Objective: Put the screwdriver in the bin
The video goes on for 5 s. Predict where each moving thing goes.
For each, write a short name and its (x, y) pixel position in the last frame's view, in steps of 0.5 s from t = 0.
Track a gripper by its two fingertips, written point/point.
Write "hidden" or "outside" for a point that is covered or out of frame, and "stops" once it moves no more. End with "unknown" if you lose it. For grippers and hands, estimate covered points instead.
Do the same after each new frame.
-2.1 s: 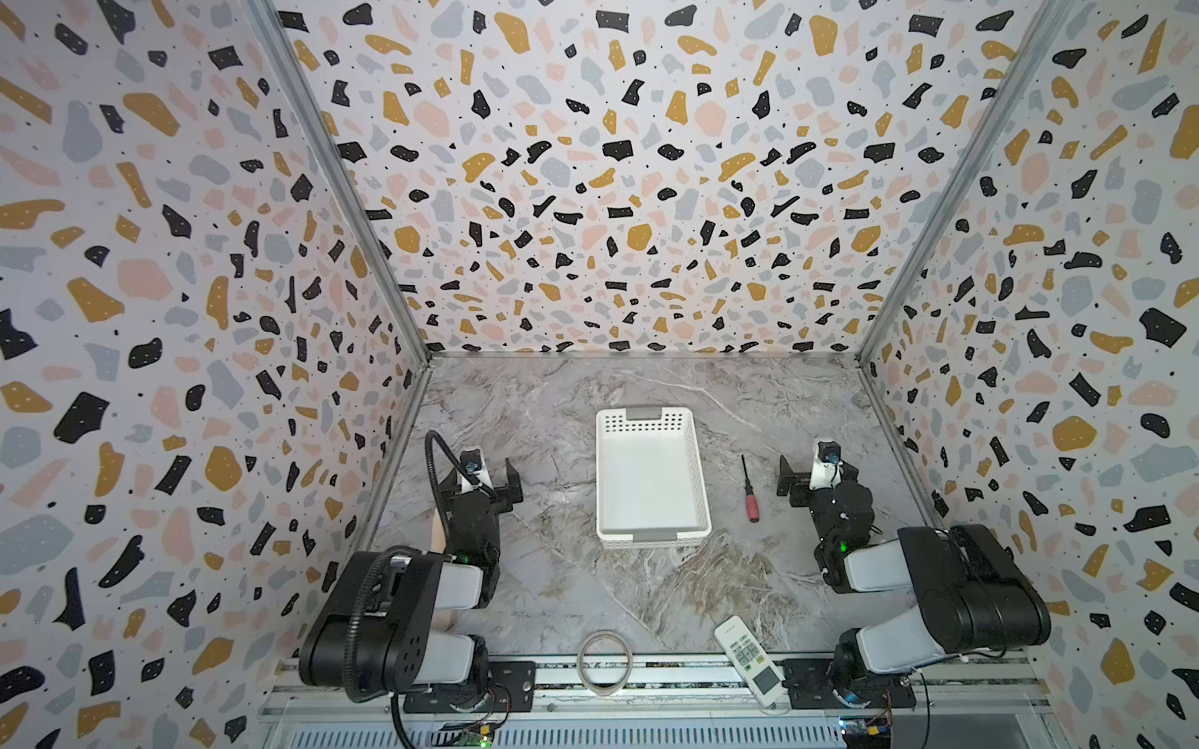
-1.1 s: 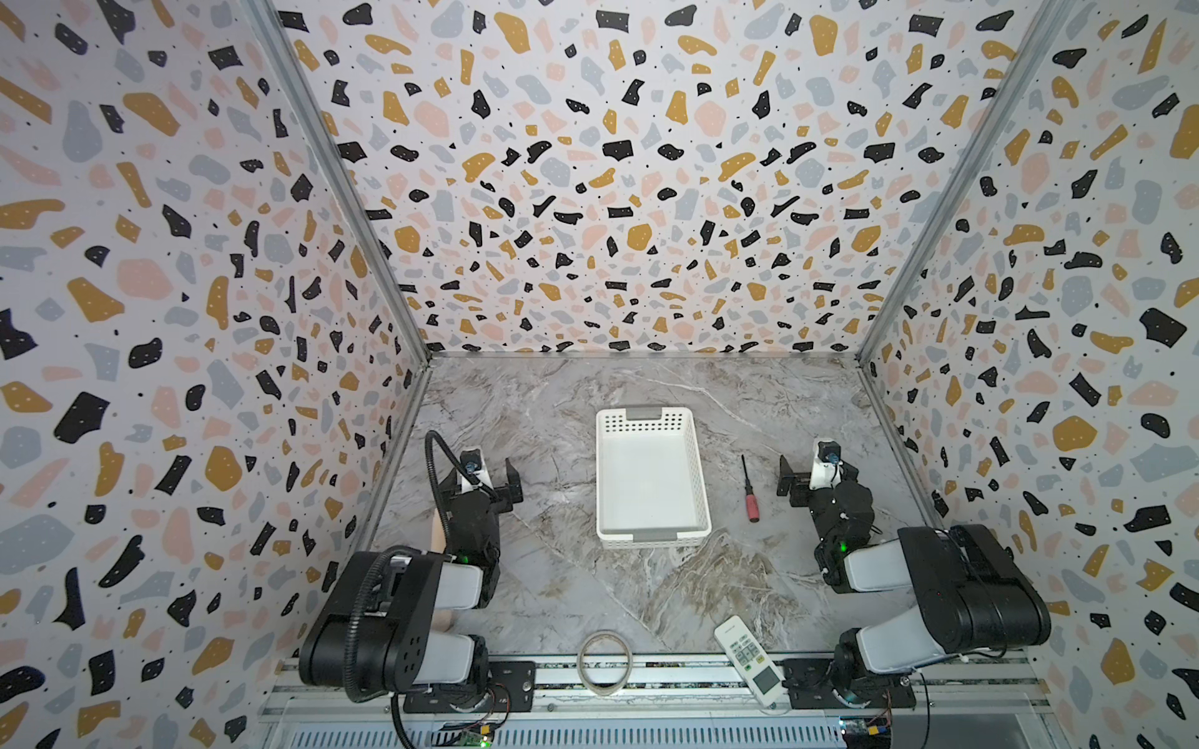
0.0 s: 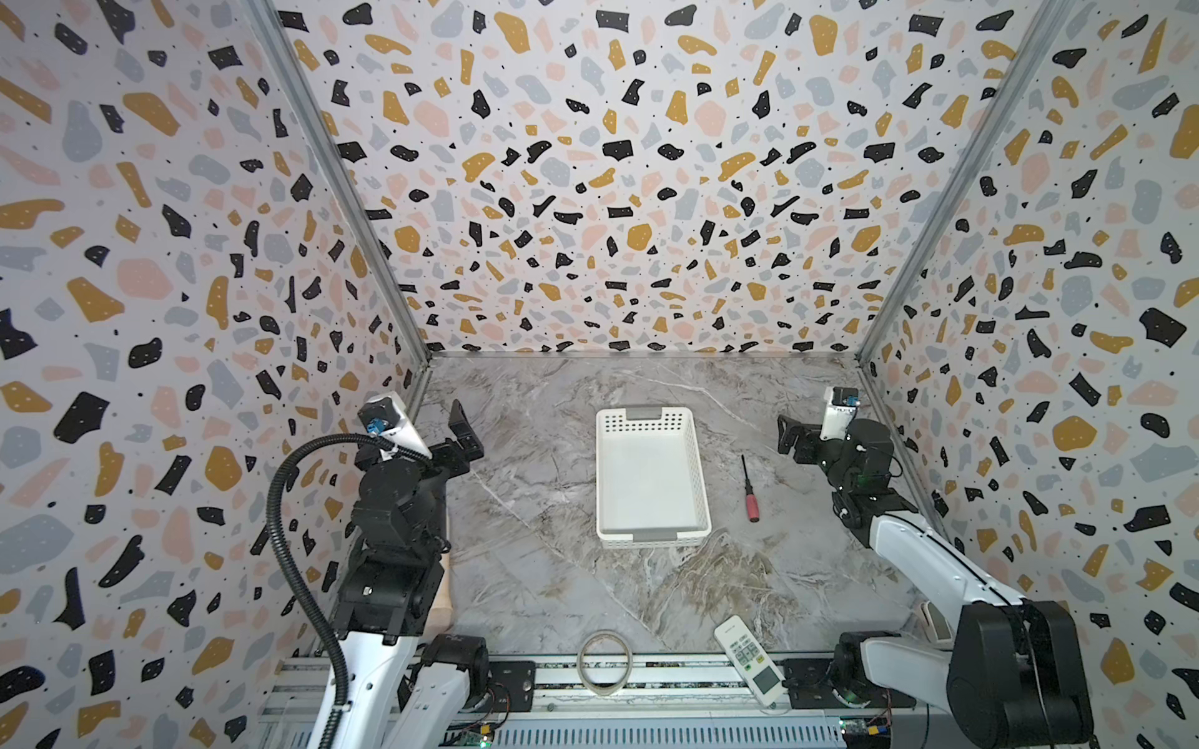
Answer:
red-handled screwdriver: (749, 492) (749, 492) (749, 492) (749, 492) (749, 492) (749, 492) (749, 492) (749, 492) (747, 490) (746, 484) (728, 445)
left gripper: (388, 401)/(455, 399) (444, 419)/(504, 418) (462, 420)/(517, 419) (484, 426)/(535, 424) (526, 448)/(570, 449) stops
right gripper: (779, 416)/(828, 416) (779, 440)/(822, 434) (758, 468)/(796, 463) (739, 494)/(775, 489) (736, 513)/(770, 509) (743, 509)/(769, 505) (741, 507)/(765, 504) (744, 507)/(758, 506) (744, 507)/(757, 505) (743, 503)/(756, 501) (726, 466)/(739, 462)

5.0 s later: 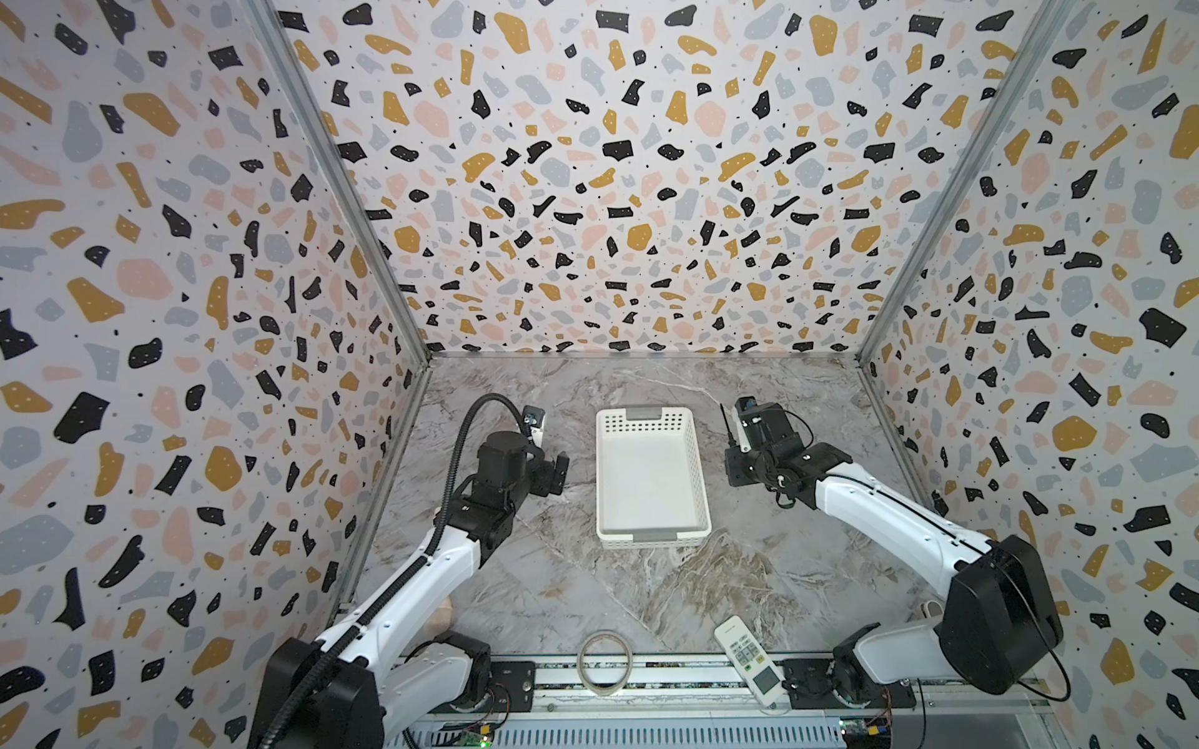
red-handled screwdriver: (732, 446) (669, 439) (650, 468) (650, 478) stops
left gripper: (526, 449)/(568, 451) (527, 449)/(567, 452) (531, 449)/(572, 453) (532, 449)/(575, 453) (532, 449)/(573, 453) (532, 449)/(573, 453) (532, 449)/(573, 453) (530, 448)/(572, 452) (521, 442)/(564, 444) (488, 438)/(541, 438) (467, 446)/(523, 444)
right gripper: (731, 466)/(744, 463) (671, 463)/(684, 457) (653, 489)/(665, 483) (652, 498)/(665, 493) (652, 500)/(665, 494) (649, 500)/(668, 494) (646, 500)/(671, 491) (645, 487)/(676, 477) (646, 448)/(686, 438) (727, 430)/(774, 426) (757, 453)/(802, 451)

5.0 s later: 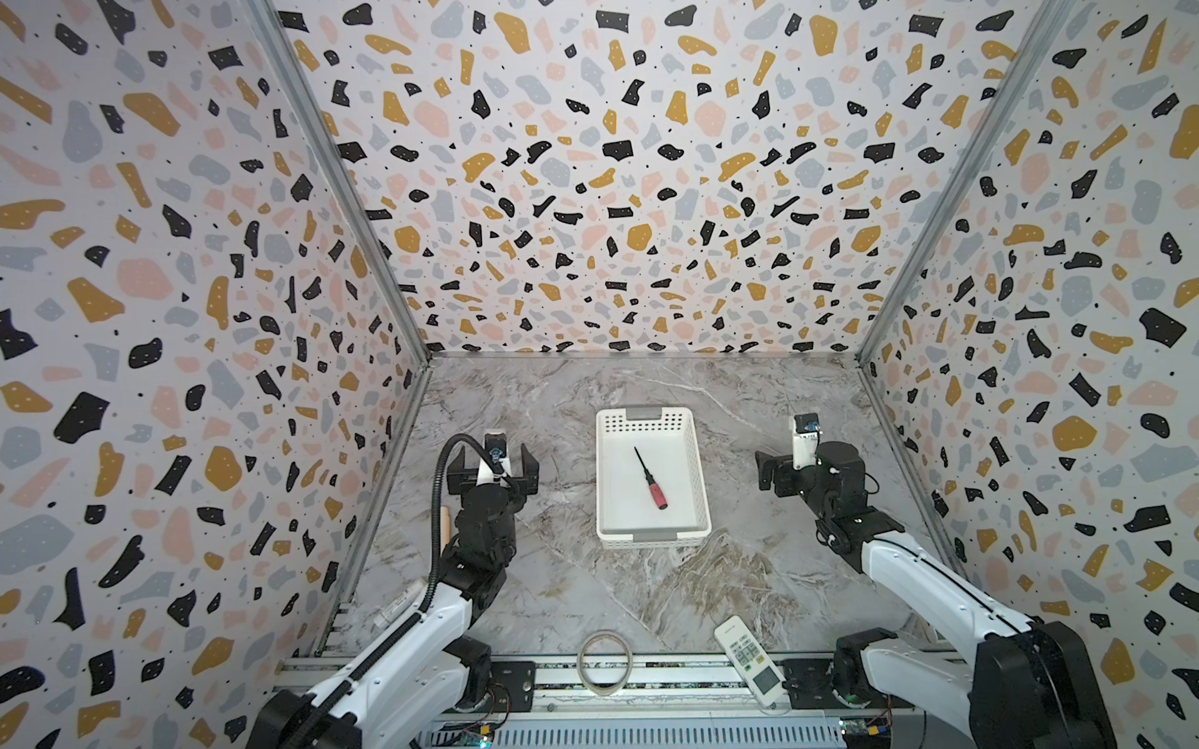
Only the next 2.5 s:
right gripper: (757, 453)/(802, 451) (777, 464)/(824, 464) stops

